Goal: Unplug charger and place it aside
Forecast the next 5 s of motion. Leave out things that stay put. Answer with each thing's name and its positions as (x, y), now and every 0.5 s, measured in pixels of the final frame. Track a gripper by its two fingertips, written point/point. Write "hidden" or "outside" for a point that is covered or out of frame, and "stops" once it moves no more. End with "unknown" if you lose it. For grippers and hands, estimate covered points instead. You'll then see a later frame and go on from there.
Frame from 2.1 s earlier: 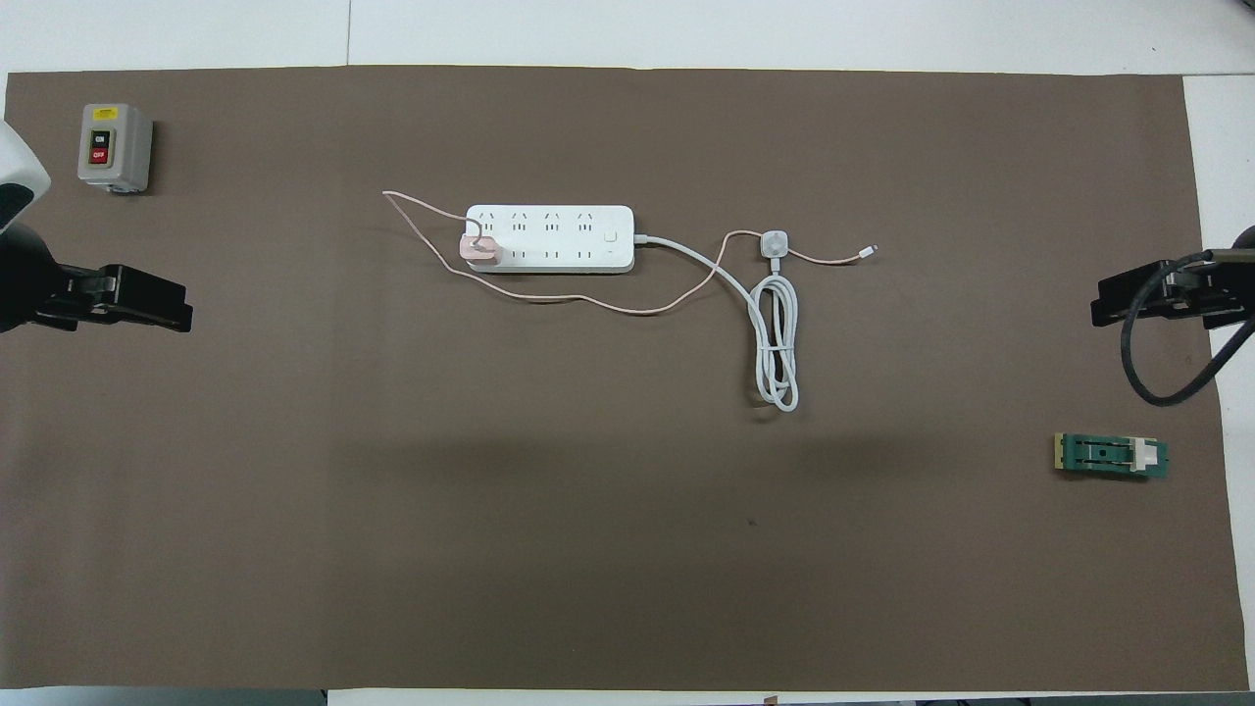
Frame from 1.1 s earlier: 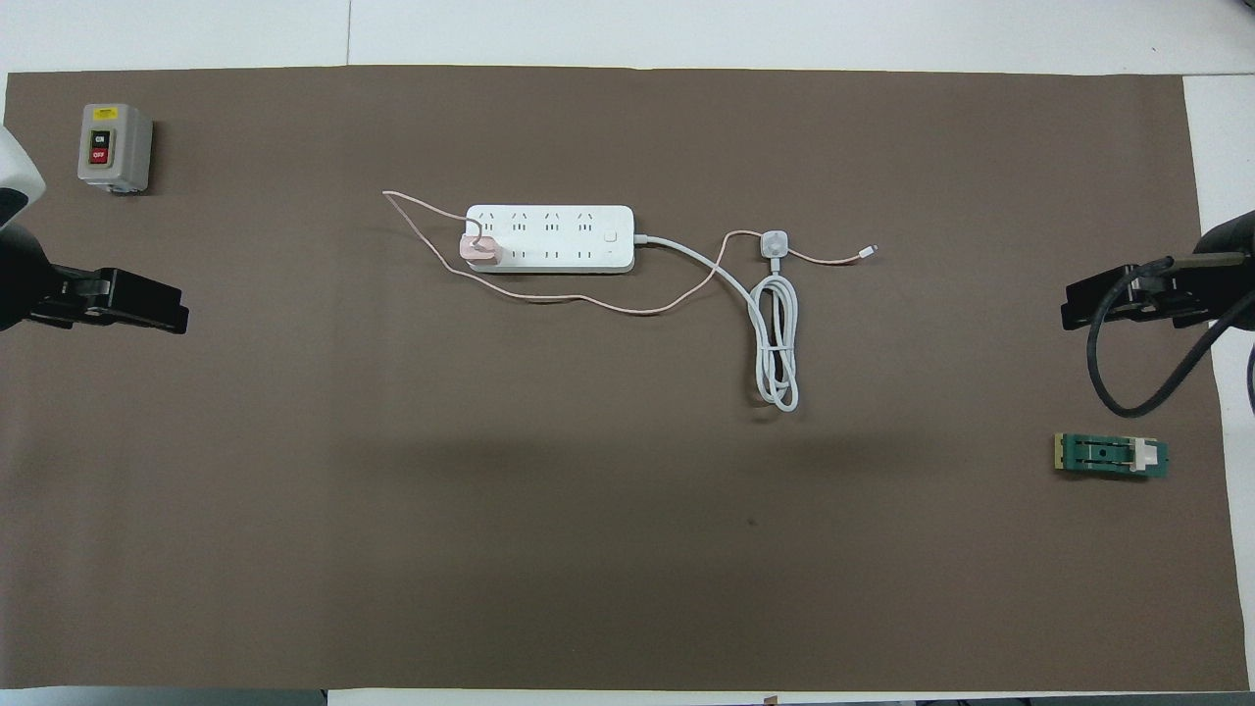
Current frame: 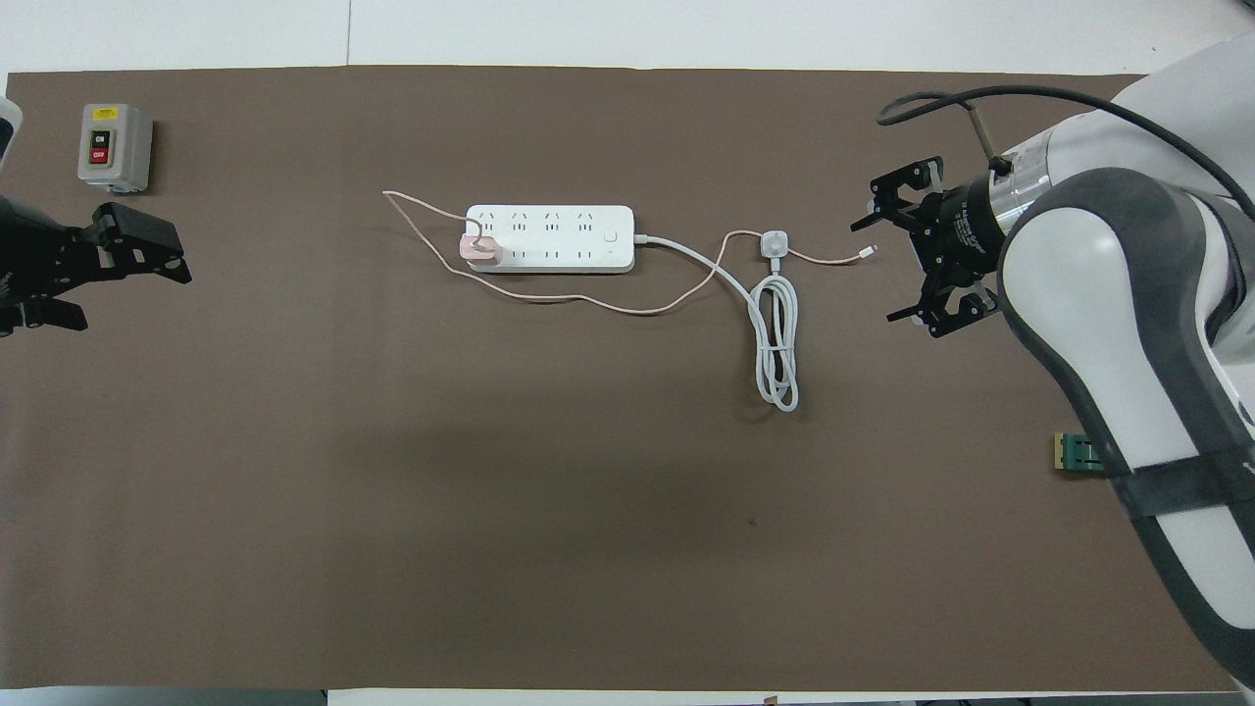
robot's left gripper: (176, 276)/(77, 318) (210, 241)/(130, 309) (384, 208)/(341, 283) (395, 176)/(378, 255) (436, 168)/(432, 243) (480, 185)/(477, 255) (479, 197)/(478, 265) (471, 204)/(469, 272) (475, 197)/(473, 265) (476, 206)/(474, 274) (476, 207)/(473, 276)
robot's right gripper: (896, 314)/(861, 233) (845, 293)/(831, 209) (764, 282)/(756, 203) (717, 260)/(710, 186) (666, 251)/(663, 177) (613, 276)/(610, 204) (612, 282)/(610, 213) (623, 279)/(621, 210) (634, 280)/(631, 213) (632, 270)/(628, 204) (613, 272)/(611, 206)

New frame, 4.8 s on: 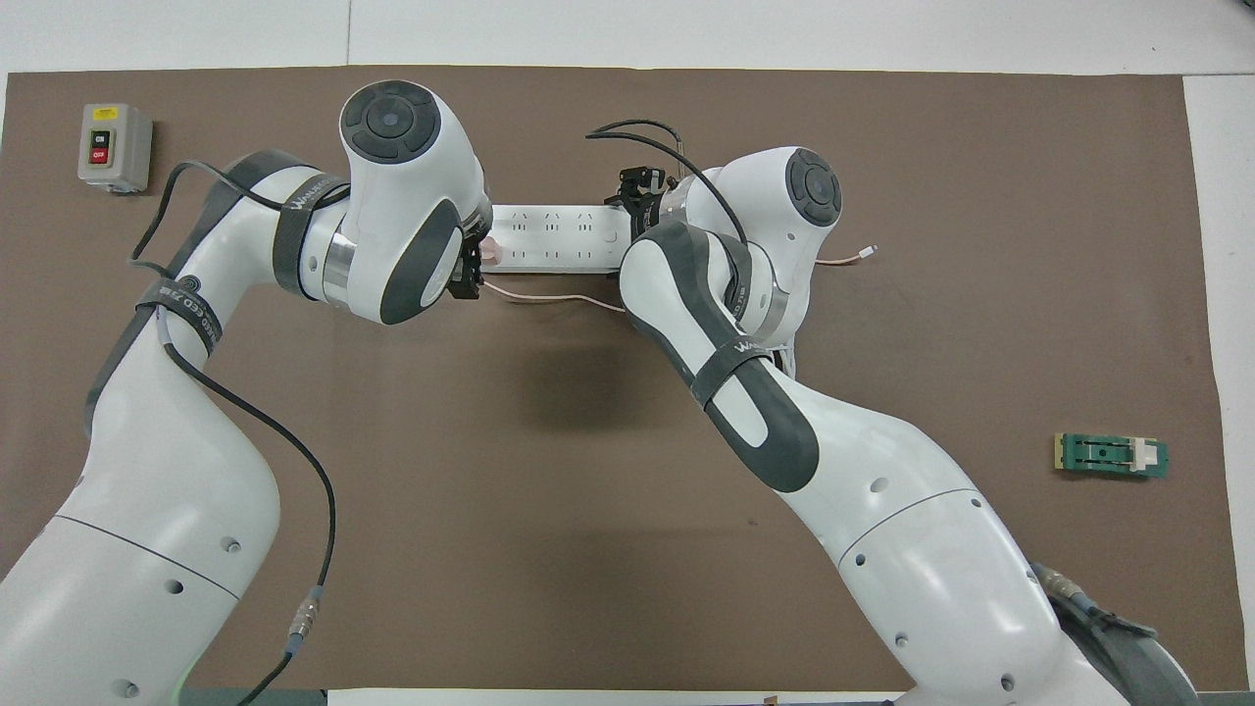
pink charger with thin cable: (478, 247) (478, 247) (478, 247) (478, 247) (478, 247) (478, 247) (457, 235) (393, 233) (355, 256) (322, 293) (301, 353)
robot's left gripper: (476, 208)/(474, 276) (477, 206)/(474, 275) (476, 210)/(474, 278) (477, 212)/(474, 277) (477, 234)/(476, 257) (477, 234)/(476, 257) (453, 220)/(449, 245) (406, 221)/(385, 239) (361, 244)/(333, 253) (320, 310)/(293, 314) (309, 382)/(285, 384)
robot's right gripper: (613, 272)/(611, 205) (612, 270)/(613, 204) (621, 270)/(621, 204) (622, 268)/(621, 207) (622, 268)/(622, 207) (622, 268)/(622, 207) (622, 268)/(621, 206) (622, 268)/(621, 206) (630, 249)/(630, 179) (659, 258)/(654, 185) (717, 264)/(716, 184)

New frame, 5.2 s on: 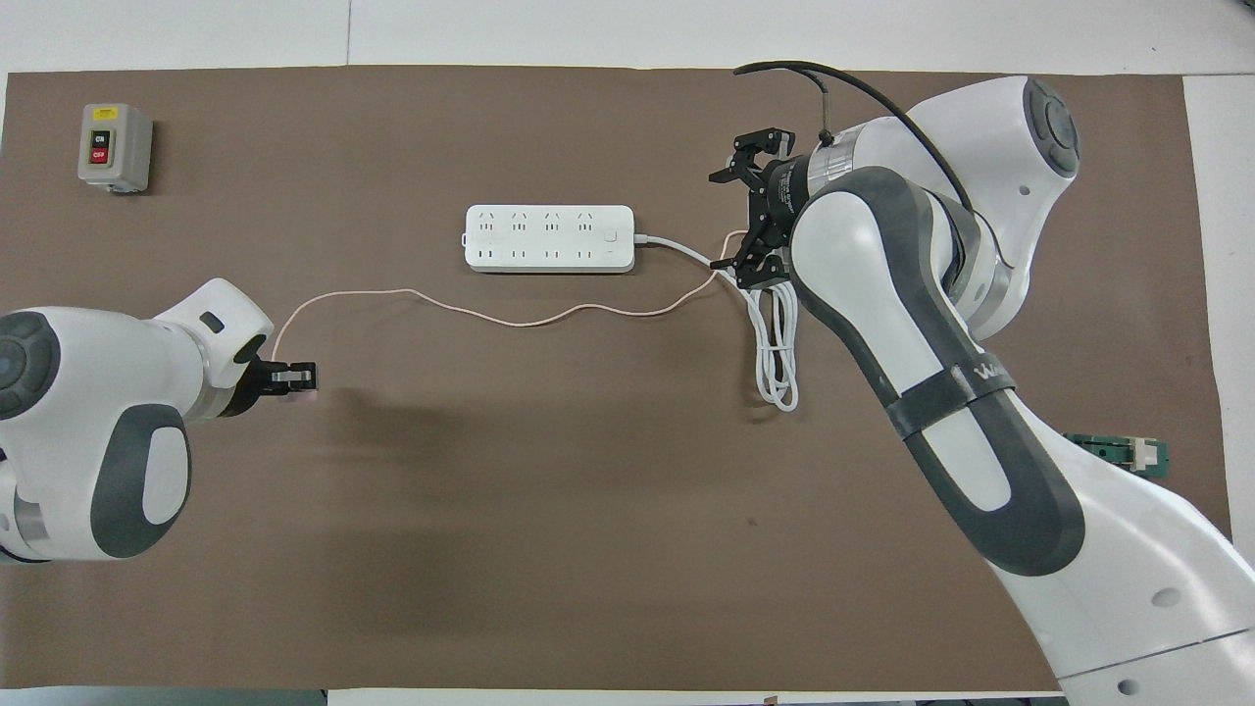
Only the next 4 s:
robot's left gripper: (315, 395)/(291, 397) (296, 405)/(241, 407) (211, 368)/(129, 369) (54, 296)/outside (21, 268)/outside (125, 276)/(16, 292) (154, 327)/(45, 339) (157, 324)/(44, 332) (158, 310)/(45, 318)
robot's right gripper: (716, 269)/(715, 189) (751, 281)/(734, 203) (891, 306)/(827, 254) (1017, 298)/(934, 271) (1072, 308)/(981, 298) (1154, 324)/(1059, 317) (1168, 323)/(1069, 321) (1169, 331)/(1069, 330) (1191, 340)/(1089, 337)

